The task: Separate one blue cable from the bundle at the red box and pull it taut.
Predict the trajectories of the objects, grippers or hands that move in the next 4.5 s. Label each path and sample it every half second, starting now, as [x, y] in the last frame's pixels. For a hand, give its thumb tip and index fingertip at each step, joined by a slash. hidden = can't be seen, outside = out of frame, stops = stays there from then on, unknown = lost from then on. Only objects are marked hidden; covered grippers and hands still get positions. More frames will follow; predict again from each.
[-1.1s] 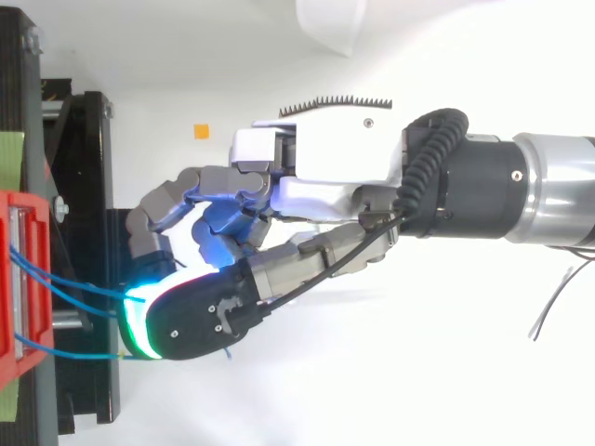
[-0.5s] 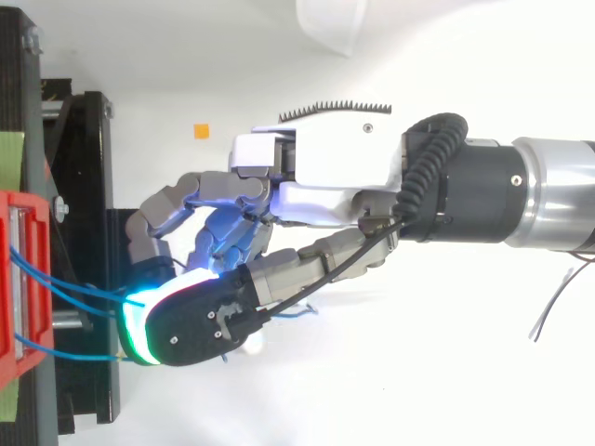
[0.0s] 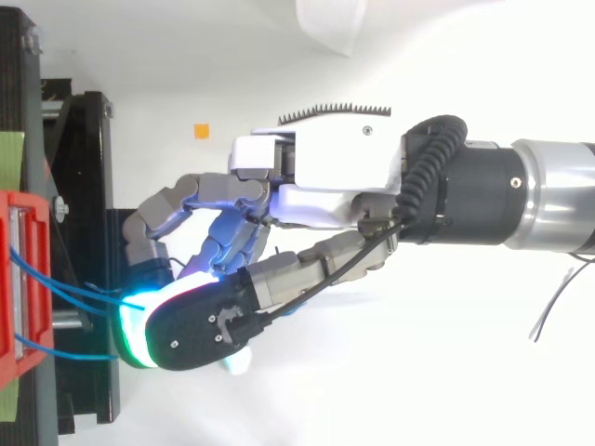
blue cable: [153, 309] [153, 304] [154, 303] [155, 303] [158, 281] [177, 256] [193, 253] [195, 259] stops
five-fingered robot hand: [152, 337]/[138, 348] [153, 331]/[139, 342] [153, 329]/[141, 340] [154, 327]/[143, 338] [162, 303]/[155, 315] [209, 275]/[199, 287] [256, 275]/[237, 284] [261, 286]/[237, 289] stops

